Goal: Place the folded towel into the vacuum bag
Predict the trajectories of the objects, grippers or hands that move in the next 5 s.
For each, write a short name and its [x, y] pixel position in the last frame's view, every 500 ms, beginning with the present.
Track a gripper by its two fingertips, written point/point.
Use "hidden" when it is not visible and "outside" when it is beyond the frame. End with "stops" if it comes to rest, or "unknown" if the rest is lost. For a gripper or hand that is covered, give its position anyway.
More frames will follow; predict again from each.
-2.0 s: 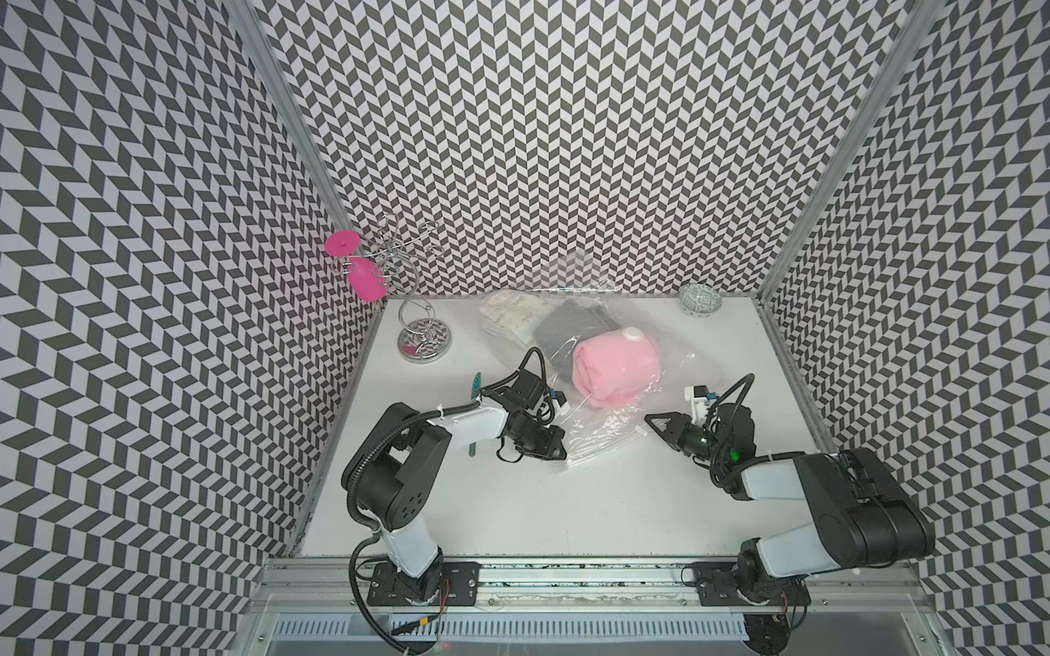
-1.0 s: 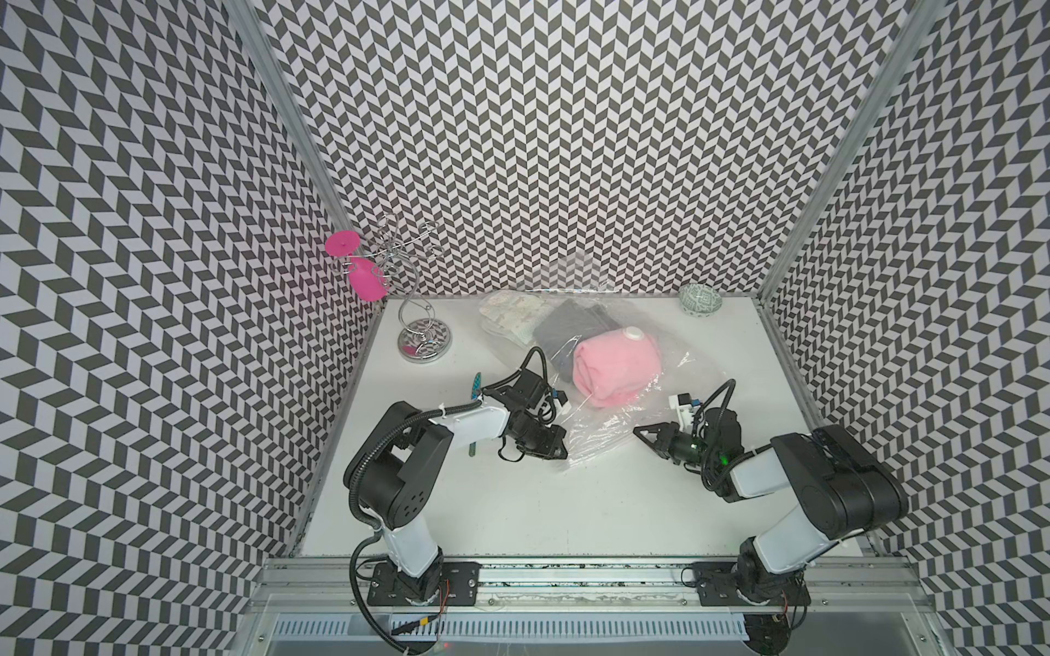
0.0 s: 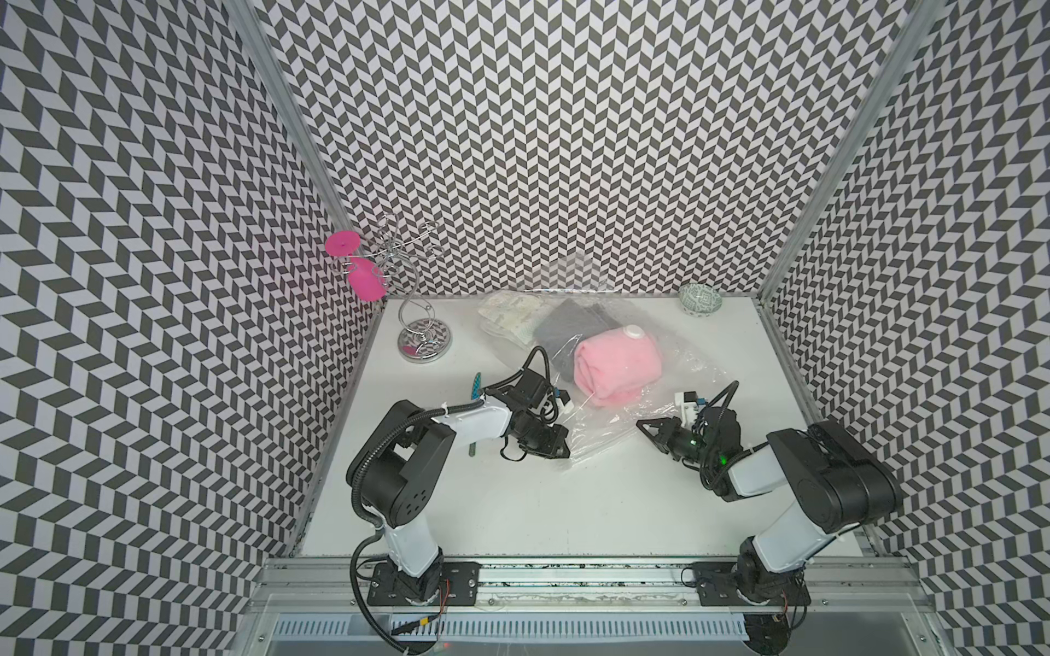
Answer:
robot's left gripper: [567, 455]/[568, 456] [572, 448]/[572, 449] [569, 446]/[570, 446] [565, 445]/[566, 445] [560, 443]/[560, 443] [554, 445]/[555, 445] [552, 444]/[553, 444] [552, 443]/[552, 443] [551, 442]/[552, 442] [545, 447]/[546, 447] [545, 407]/[575, 415]
robot's right gripper: [639, 422]/[640, 424] [649, 425]/[650, 427] [653, 419]/[654, 421] [669, 416]/[670, 418] [685, 409]/[685, 411] [700, 409]/[700, 411] [713, 404]/[713, 406] [720, 403]/[720, 405] [723, 404]/[723, 406] [760, 390]/[761, 402] [757, 365]/[772, 385]

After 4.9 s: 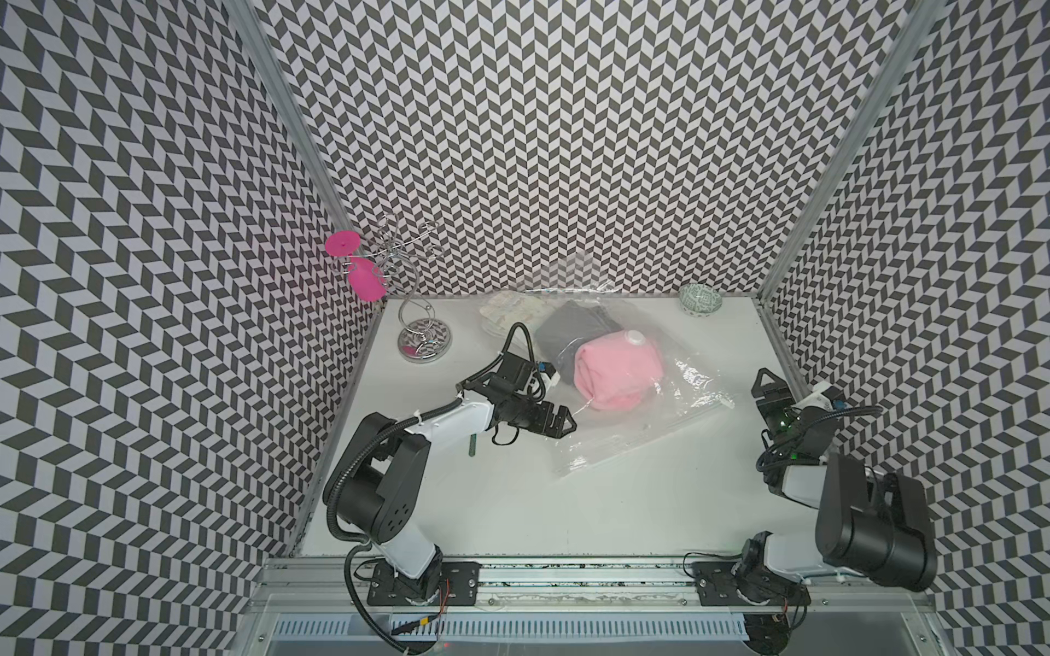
robot's left gripper: [545, 420]/[576, 428] [478, 358]/[516, 360] [423, 387]/[463, 382] [419, 383]/[459, 379] [421, 377]/[461, 374] [422, 375]/[463, 374] [427, 375]/[461, 374] [423, 375]/[464, 374] [423, 374]/[463, 373] [424, 374]/[463, 373] [432, 374]/[455, 373]
robot's right gripper: [761, 370]/[771, 390] [728, 367]/[765, 383] [703, 378]/[744, 384] stops

